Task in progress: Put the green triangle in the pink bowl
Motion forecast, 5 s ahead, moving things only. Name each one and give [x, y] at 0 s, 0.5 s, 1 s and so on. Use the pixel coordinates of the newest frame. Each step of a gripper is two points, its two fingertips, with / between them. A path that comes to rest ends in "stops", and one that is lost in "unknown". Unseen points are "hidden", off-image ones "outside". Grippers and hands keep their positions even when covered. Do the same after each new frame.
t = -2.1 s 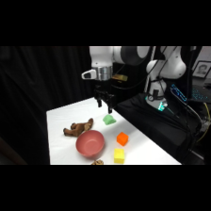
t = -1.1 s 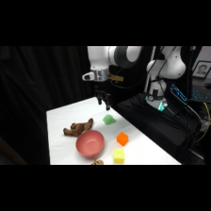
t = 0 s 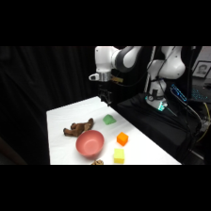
green triangular foam block: [109, 120] [109, 120] [109, 120] [109, 120] [109, 120] [109, 120] [109, 120] [109, 119] [107, 117] [106, 113] [105, 108]
gripper: [102, 101]/[109, 106] [103, 103]/[109, 108] [105, 107]/[110, 112] [106, 109]/[111, 114] [107, 112]/[112, 118] [108, 115]/[112, 121] [108, 117]/[111, 121] [108, 118]/[110, 119] [107, 115]/[108, 117] [106, 111]/[107, 112] [104, 107]/[106, 108]

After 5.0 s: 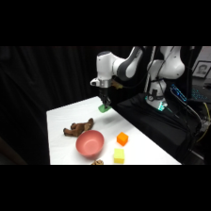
green triangular foam block: [105, 108] [102, 108] [99, 112] [95, 117] [91, 123] [89, 131] [89, 137] [89, 142] [89, 144] [90, 146] [90, 146]
gripper: [104, 107]/[106, 108] [102, 106]/[103, 107] [99, 110]/[100, 111] [95, 114]/[96, 116] [91, 120]/[92, 122] [89, 127]/[91, 129] [89, 134]/[91, 136] [89, 138]/[90, 141] [88, 138]/[90, 143] [86, 133]/[90, 144] [85, 129]/[90, 140]

